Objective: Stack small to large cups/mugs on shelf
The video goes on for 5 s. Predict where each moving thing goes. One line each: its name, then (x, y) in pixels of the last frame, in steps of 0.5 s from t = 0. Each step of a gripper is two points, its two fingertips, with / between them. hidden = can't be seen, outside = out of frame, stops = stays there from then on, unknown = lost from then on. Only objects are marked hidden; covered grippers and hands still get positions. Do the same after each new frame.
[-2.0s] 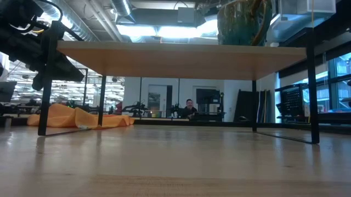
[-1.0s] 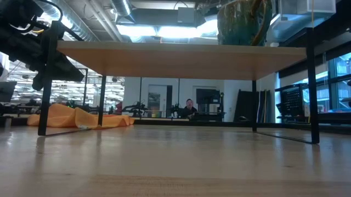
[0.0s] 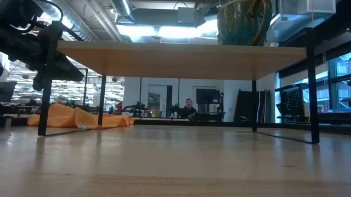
left gripper: (84, 76)/(81, 80) (82, 73)/(79, 78) (80, 72)/(78, 77) (80, 71)/(77, 76) (79, 70)/(76, 76) (78, 70)/(76, 76) (78, 70)/(76, 76) (76, 70)/(75, 77) (74, 69)/(73, 75) (72, 66)/(70, 72) (71, 66)/(70, 72)

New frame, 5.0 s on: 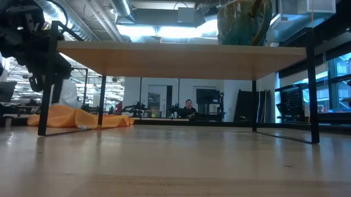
left gripper: (71, 66)/(70, 72) (72, 67)/(70, 73) (74, 68)/(72, 74) (76, 69)/(74, 75) (78, 70)/(76, 76) (80, 71)/(78, 77) (82, 72)/(80, 78) stops
right gripper: outside outside outside (324, 21)/(333, 24) (320, 22)/(330, 25) (314, 24)/(325, 27) (308, 25)/(319, 29) (307, 26)/(317, 30) (308, 26)/(318, 30) (309, 27)/(321, 31) (311, 28)/(323, 32)

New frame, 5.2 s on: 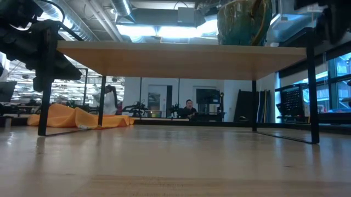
right gripper: (312, 28)/(324, 33) (310, 35)/(320, 38) (314, 39)/(323, 42) (318, 43)/(326, 46) (322, 47)/(329, 50) (322, 47)/(329, 50) (323, 44)/(328, 46) (327, 28)/(331, 31) outside outside outside

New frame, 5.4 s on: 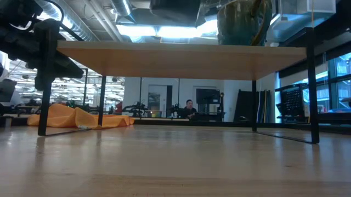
black glossy mug: (176, 3) (184, 15) (179, 21) (183, 24) (187, 26) stops
left gripper: (83, 72)/(82, 77) (83, 72)/(82, 77) (83, 72)/(82, 77) (83, 72)/(82, 77) (83, 72)/(82, 77) (83, 72)/(82, 77) (83, 72)/(82, 77) (75, 33)/(72, 38) (64, 18)/(57, 23) (53, 16)/(40, 22) (42, 10)/(29, 17)
right gripper: outside (202, 5)/(208, 8) (196, 9)/(203, 11) (198, 13)/(205, 15) (199, 18)/(206, 18) (200, 18)/(210, 19) (196, 16)/(213, 17) (193, 15)/(213, 14) stops

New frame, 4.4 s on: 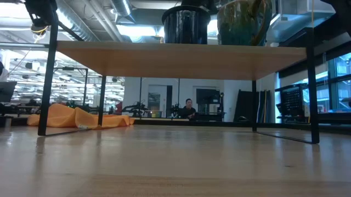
turquoise mug: hidden hidden hidden hidden hidden hidden hidden hidden hidden (105, 14) (117, 19)
left gripper: (55, 18)/(43, 24) (44, 12)/(31, 18) (34, 6)/(19, 12) (23, 1)/(9, 8) (18, 1)/(8, 7) outside outside outside outside outside outside
right gripper: (192, 14)/(212, 13) (193, 14)/(213, 13) (193, 14)/(213, 13) (194, 14)/(213, 13) (194, 14)/(214, 13) (194, 14)/(214, 13) (196, 16)/(215, 14) (201, 20)/(219, 18) (205, 25)/(222, 21) (209, 29)/(225, 25) (210, 32)/(226, 27)

